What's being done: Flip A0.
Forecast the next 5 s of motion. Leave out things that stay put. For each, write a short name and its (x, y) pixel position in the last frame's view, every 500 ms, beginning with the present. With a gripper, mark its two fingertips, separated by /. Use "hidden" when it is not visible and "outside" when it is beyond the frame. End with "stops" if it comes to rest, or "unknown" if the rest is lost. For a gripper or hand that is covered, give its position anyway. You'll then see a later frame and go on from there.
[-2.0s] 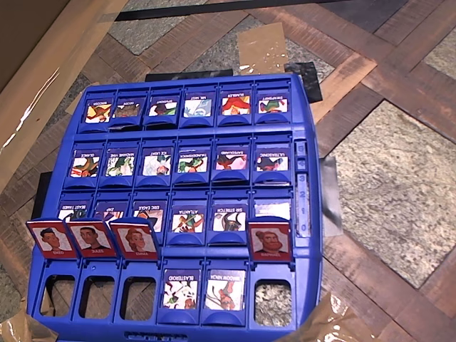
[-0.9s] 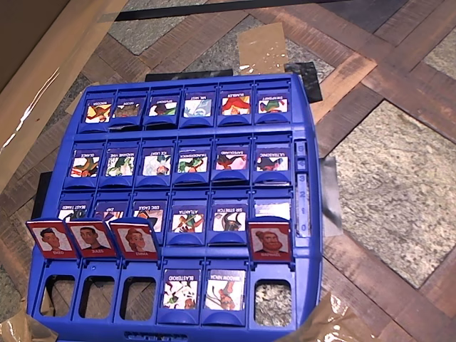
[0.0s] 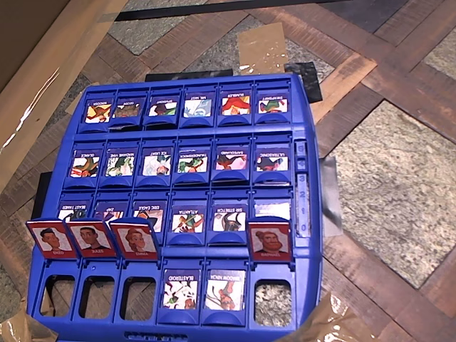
red robot gripper: outside outside outside outside outside outside outside outside (58, 176)/(55, 167) (72, 198)/(69, 188) (64, 214)/(61, 204)

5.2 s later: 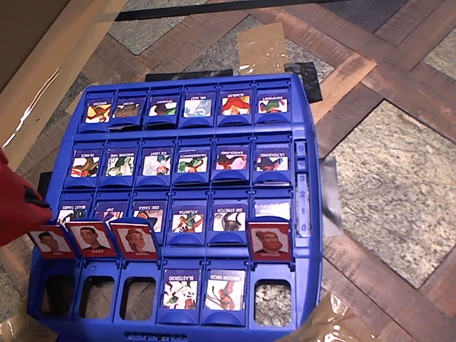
blue character card flap: (51, 241) (52, 239) (52, 239) (52, 248) (52, 269) (53, 286) stops
red robot gripper: (52, 215)/(49, 206) (37, 218)/(34, 208) (50, 212)/(47, 203) (58, 217)/(55, 208) (48, 238)/(45, 229) (41, 255)/(36, 246) outside outside outside outside outside

